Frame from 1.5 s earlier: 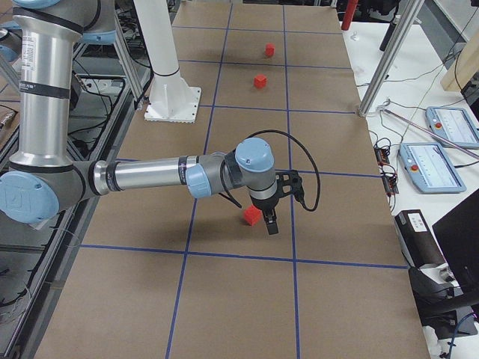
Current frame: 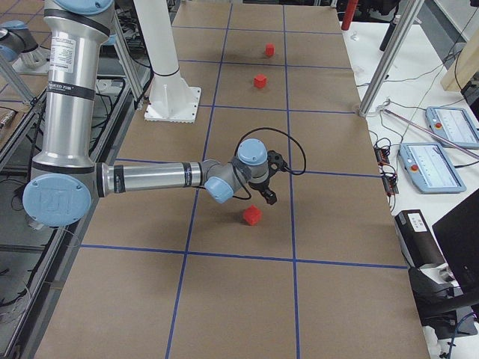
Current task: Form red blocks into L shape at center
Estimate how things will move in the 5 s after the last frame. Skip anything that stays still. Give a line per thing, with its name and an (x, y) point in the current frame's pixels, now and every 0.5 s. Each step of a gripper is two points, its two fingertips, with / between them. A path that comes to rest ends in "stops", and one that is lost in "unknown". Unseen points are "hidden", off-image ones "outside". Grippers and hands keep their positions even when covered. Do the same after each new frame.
red cube: (252, 215) (252, 215) (252, 215) (253, 215) (259, 199) (273, 165) (270, 137) (263, 110) (260, 100) (259, 103) (257, 105)
robot's right gripper: (255, 186)/(269, 202) (252, 200)/(266, 216) (248, 205)/(261, 222) (247, 207)/(259, 222) (256, 198)/(264, 207) (275, 160)/(280, 169) (276, 122)/(278, 131) (265, 99)/(265, 107) (262, 96)/(262, 103) (261, 100)/(261, 107) (259, 102)/(259, 108)

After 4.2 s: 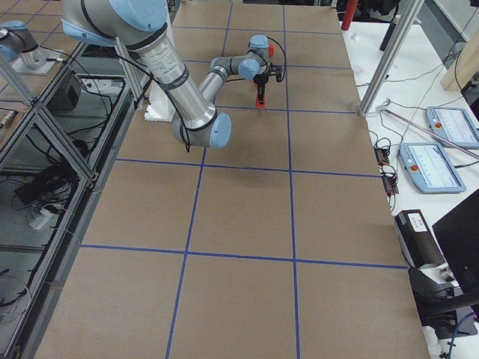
robot's left gripper: outside outside outside outside outside outside outside outside outside (281, 3)/(275, 9) (274, 18)/(270, 23)
robot's right gripper: (262, 98)/(262, 105) (260, 101)/(260, 108) (259, 102)/(259, 108) (258, 102)/(258, 108) (257, 102)/(257, 108) (256, 102)/(256, 108) (256, 102)/(256, 108) (257, 98)/(256, 108) (271, 93)/(271, 105) (297, 108)/(302, 122) (304, 148)/(314, 165)

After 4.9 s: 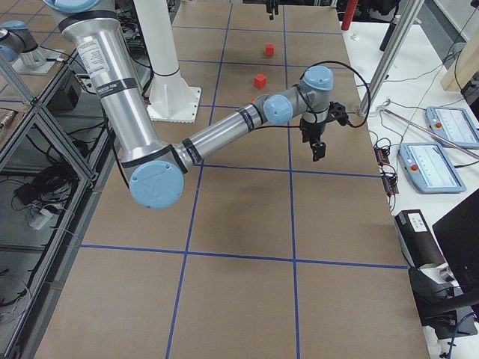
red cube: (269, 50) (269, 50) (269, 50) (269, 50) (269, 50) (270, 50) (274, 56) (277, 61) (278, 71) (272, 87) (268, 98)
robot's left gripper: (275, 17)/(270, 22) (273, 28)/(271, 34) (273, 40)/(272, 47) (271, 43)/(271, 51) (270, 45)/(270, 52) (269, 48)/(268, 54) (271, 49)/(270, 54) (280, 55)/(280, 60) (280, 72)/(280, 78) (275, 88)/(274, 94) (268, 98)/(267, 105)
robot's right gripper: (306, 142)/(315, 159) (293, 177)/(303, 196) (289, 184)/(299, 205) stops

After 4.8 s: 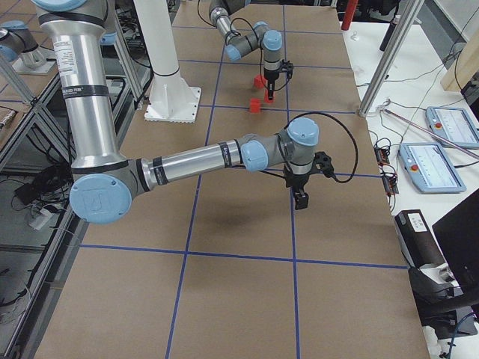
red cube: (269, 97) (267, 100) (265, 103) (264, 105) stops
robot's left gripper: (269, 95)/(269, 101) (268, 100)/(267, 107) (266, 101)/(265, 108) (264, 102)/(263, 109) stops

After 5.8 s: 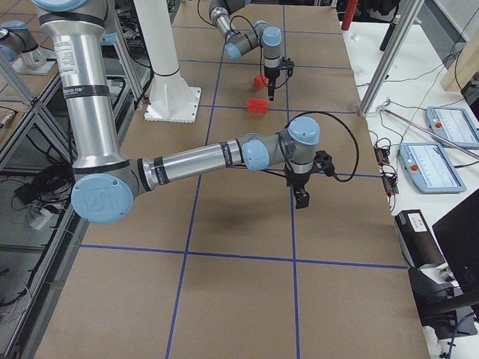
robot's left gripper: (271, 92)/(269, 102) (270, 70)/(265, 79) (266, 63)/(260, 71) (264, 66)/(255, 72) (264, 70)/(253, 75) (268, 71)/(257, 77) (267, 73)/(257, 80) (266, 74)/(256, 80) (264, 76)/(254, 82) stops

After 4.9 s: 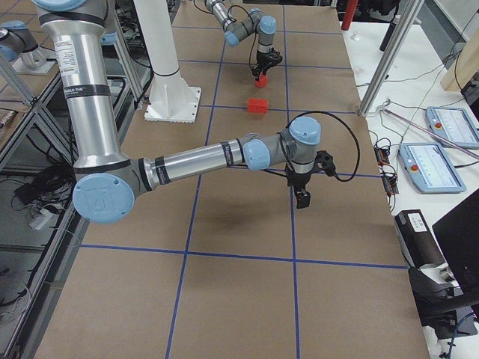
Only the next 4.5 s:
red cube: (260, 81) (266, 76) (270, 72) (273, 78) (269, 85) (265, 91) (262, 94) stops
robot's left gripper: (261, 78)/(255, 82) (268, 74)/(260, 77) (273, 71)/(264, 72) (276, 78)/(267, 78) (272, 87)/(263, 87) (269, 91)/(259, 90) (264, 94)/(255, 93) stops

